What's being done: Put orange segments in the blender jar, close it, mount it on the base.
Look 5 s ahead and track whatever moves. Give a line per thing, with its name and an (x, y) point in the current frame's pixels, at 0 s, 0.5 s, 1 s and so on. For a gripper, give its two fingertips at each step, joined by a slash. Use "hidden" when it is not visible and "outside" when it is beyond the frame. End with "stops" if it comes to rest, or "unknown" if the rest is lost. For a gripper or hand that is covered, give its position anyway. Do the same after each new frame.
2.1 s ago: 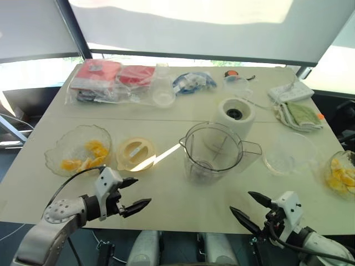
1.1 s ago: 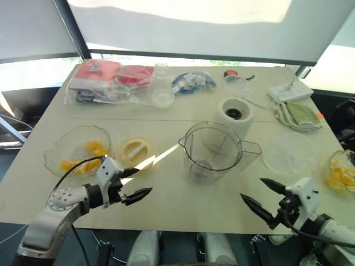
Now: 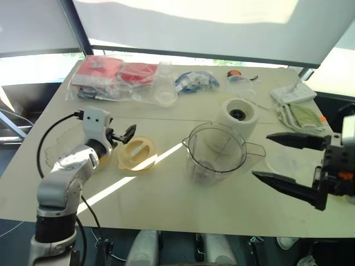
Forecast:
orange segment: hidden (97, 143) (97, 143) (97, 143) (98, 136) (102, 117) (105, 98) (175, 98) (213, 128) (210, 152) (206, 160)
left gripper: (113, 119)/(136, 125) (78, 113)/(97, 114) (78, 123)/(95, 121) (84, 137)/(98, 134) (92, 135)/(103, 134) (101, 117)/(107, 117) (109, 98)/(112, 100) (177, 99)/(180, 105) (217, 122)/(215, 134) (227, 87)/(229, 106) (212, 71)/(220, 91)
right gripper: (266, 137)/(251, 172) (258, 127)/(247, 162) (255, 124)/(242, 157) (253, 121)/(240, 155) (256, 120)/(242, 153) (263, 119)/(248, 149) (271, 119)/(253, 144) (285, 134)/(262, 153) (290, 141)/(262, 156) (298, 144)/(267, 157) (312, 154)/(281, 164)

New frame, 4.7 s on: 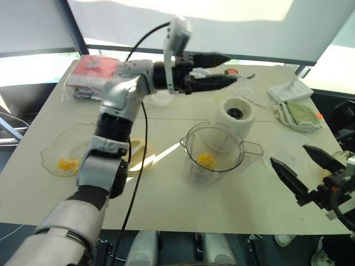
clear plastic measuring cup: (290, 154) (290, 154) (290, 154) (290, 154) (290, 154) (295, 155) (311, 93) (278, 83) (258, 93) (252, 96) (253, 85)
left gripper: (231, 58)/(237, 79) (199, 80)/(209, 99) (180, 96)/(191, 114) (177, 105)/(186, 126) (170, 113)/(175, 137) (168, 121)/(171, 146) (165, 115)/(169, 138) (164, 112)/(169, 135) (166, 113)/(170, 136) (169, 114)/(172, 137) (170, 115)/(174, 137)
right gripper: (302, 146)/(270, 158) (318, 160)/(287, 167) (328, 168)/(300, 171) (329, 163)/(303, 165) (318, 160)/(304, 162) (316, 160)/(310, 160) (336, 101)/(329, 104) (313, 66)/(308, 71) (283, 58)/(279, 64) (267, 53)/(264, 58) (270, 48)/(266, 51)

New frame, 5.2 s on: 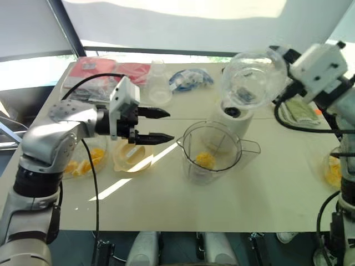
clear plastic measuring cup: (254, 79) (314, 66) (311, 114) (297, 132) (294, 133) (291, 134) stops
left gripper: (170, 115)/(175, 137) (169, 114)/(174, 136) (165, 113)/(171, 134) (164, 115)/(170, 137) (166, 116)/(172, 138) (169, 117)/(174, 138) (159, 106)/(166, 125) (148, 114)/(150, 130) (141, 132)/(139, 147) (136, 138)/(137, 150) (135, 139)/(140, 147)
right gripper: (274, 47)/(270, 49) (340, 69)/(334, 72) (331, 119)/(325, 120) (317, 137)/(311, 137) (317, 139)/(306, 140) (317, 141)/(302, 143) (336, 136)/(305, 136) (354, 143)/(325, 147) (339, 147)/(301, 168) (325, 145)/(292, 164) (321, 144)/(288, 160)

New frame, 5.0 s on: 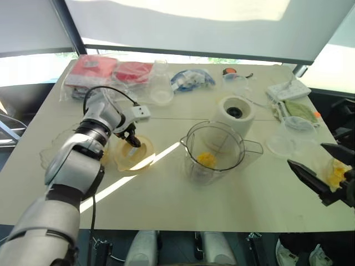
beige blender lid: (136, 154) (136, 154) (136, 154) (136, 154) (152, 124) (198, 64) (230, 99) (213, 132) (211, 146) stops
left gripper: (135, 139)/(140, 147) (133, 141)/(141, 148) (132, 148)/(139, 154) (134, 149)/(138, 153) (151, 118)/(155, 123) (196, 57)/(198, 67) (231, 90)/(229, 101) (216, 127)/(213, 135) (215, 141)/(211, 148) stops
right gripper: (321, 144)/(287, 160) (318, 146)/(285, 161) (315, 145)/(284, 160) (319, 142)/(287, 156) (316, 142)/(284, 155) (313, 143)/(281, 154) (297, 145)/(268, 155) (275, 148)/(249, 161) (270, 156)/(244, 167) (262, 159)/(236, 169) (257, 155)/(232, 165)

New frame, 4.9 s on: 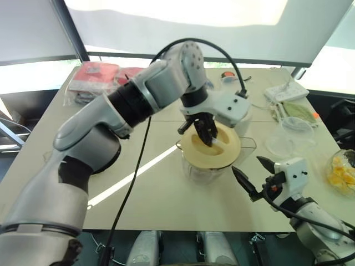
orange segment: hidden hidden hidden hidden hidden hidden hidden hidden (224, 127) (252, 71) (244, 86)
beige blender lid: (211, 144) (208, 144) (206, 145) (207, 147) (212, 146) (213, 146) (224, 138) (236, 128) (260, 97) (300, 14) (271, 36)
clear blender jar: (210, 153) (208, 153) (207, 153) (207, 154) (211, 154) (212, 155) (221, 148) (233, 140) (250, 114) (274, 53) (258, 70)
left gripper: (214, 141)/(211, 147) (212, 140)/(209, 146) (210, 141)/(207, 147) (211, 142)/(209, 148) (216, 140)/(215, 146) (217, 141)/(218, 146) (196, 120)/(201, 129) (169, 94)/(179, 108) (163, 109)/(174, 124) (167, 125)/(179, 141) (168, 132)/(179, 148)
right gripper: (256, 156)/(232, 166) (257, 152)/(233, 161) (249, 147)/(230, 155) (239, 147)/(230, 154) (241, 148)/(234, 156) (242, 149)/(235, 155) (254, 142)/(247, 149) (270, 134)/(262, 141) (306, 111)/(297, 123) (326, 52)/(320, 58) (293, 63)/(288, 69)

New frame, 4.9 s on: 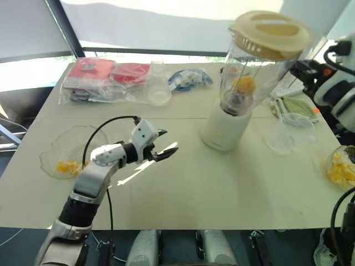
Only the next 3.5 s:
orange segment: (244, 85) (241, 89) (238, 93) (236, 96) stops
beige blender lid: (271, 35) (271, 41) (265, 49) (259, 55) (255, 55) stops
clear blender jar: (258, 69) (257, 74) (253, 79) (249, 83) stops
right gripper: (294, 63)/(289, 68) (290, 66)/(284, 72) (285, 71)/(279, 77) (282, 73)/(276, 80) (281, 75)/(275, 81) (284, 76)/(273, 81) (288, 79)/(270, 84) (281, 93)/(261, 100)

